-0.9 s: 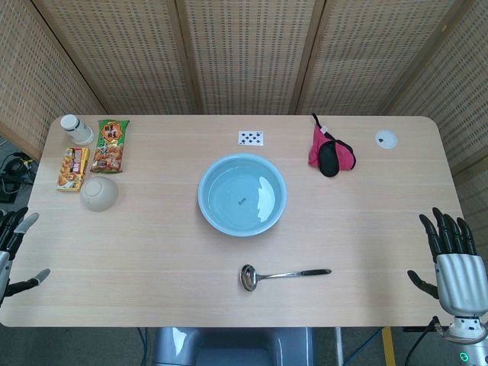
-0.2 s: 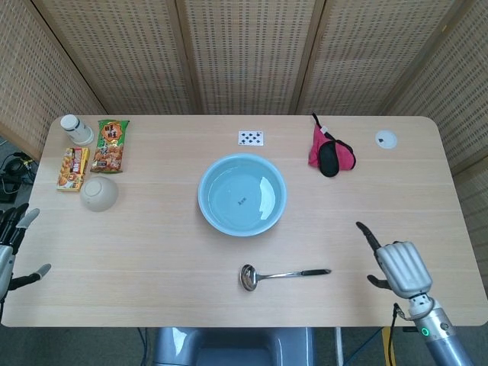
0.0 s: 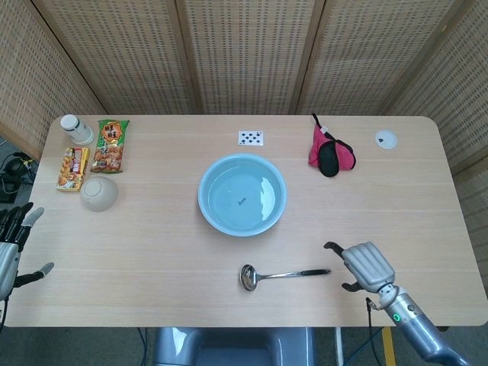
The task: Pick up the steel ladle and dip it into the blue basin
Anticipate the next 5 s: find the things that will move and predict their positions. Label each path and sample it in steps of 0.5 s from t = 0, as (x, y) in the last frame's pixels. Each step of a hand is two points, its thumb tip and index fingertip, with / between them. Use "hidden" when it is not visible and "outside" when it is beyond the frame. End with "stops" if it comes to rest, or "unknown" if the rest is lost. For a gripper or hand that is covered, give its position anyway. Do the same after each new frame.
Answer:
steel ladle with black handle: (282, 275) (282, 275) (282, 275) (282, 275) (283, 278) (285, 279) (285, 271) (277, 245) (272, 206) (269, 188) (269, 181)
left robot hand: (53, 264)/(43, 208) (53, 260)/(42, 205) (54, 260)/(44, 205) (55, 261)/(46, 206) (56, 262)/(47, 206) (56, 262)/(48, 207) (56, 262)/(48, 207) (54, 261)/(44, 205) (50, 256)/(37, 201) (46, 252)/(32, 198) (44, 250)/(29, 196)
right robot hand: (342, 285)/(325, 246) (305, 280)/(298, 265) (307, 278)/(302, 268) (308, 277)/(305, 269) (309, 276)/(307, 271) (312, 276)/(309, 270) (314, 272)/(312, 264) (308, 245)/(306, 237) (300, 207)/(298, 199) (288, 188)/(285, 181) (285, 179)/(280, 172)

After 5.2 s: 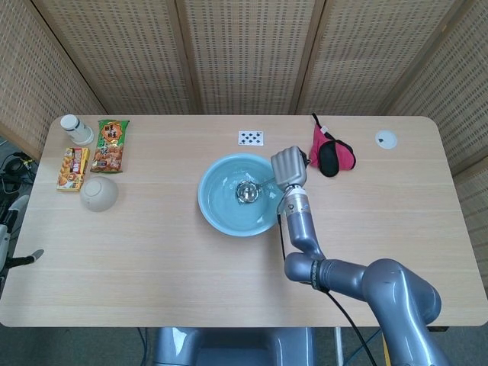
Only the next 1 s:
steel ladle with black handle: (270, 181) (269, 191) (271, 193)
right robot hand: (285, 178)/(281, 172) (286, 189)/(281, 182) (292, 192)/(287, 185)

